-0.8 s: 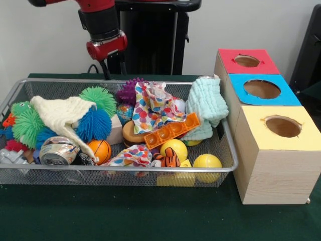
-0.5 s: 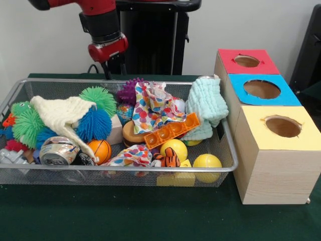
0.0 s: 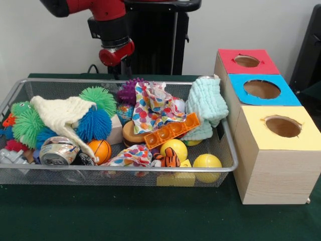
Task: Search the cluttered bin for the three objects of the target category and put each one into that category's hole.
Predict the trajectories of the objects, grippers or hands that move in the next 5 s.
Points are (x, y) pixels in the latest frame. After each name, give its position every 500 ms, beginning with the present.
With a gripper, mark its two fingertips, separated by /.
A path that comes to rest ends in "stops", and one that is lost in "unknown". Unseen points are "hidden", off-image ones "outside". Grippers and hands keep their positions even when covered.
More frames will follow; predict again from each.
gripper: (129, 79)/(122, 86) (135, 79)/(129, 85) (135, 80)/(129, 85) (135, 80)/(128, 85) (133, 79)/(125, 85) (131, 78)/(126, 85) (133, 77)/(132, 83) (135, 77)/(134, 83) (135, 76)/(134, 83) (116, 67)/(111, 74) (108, 59)/(97, 65)

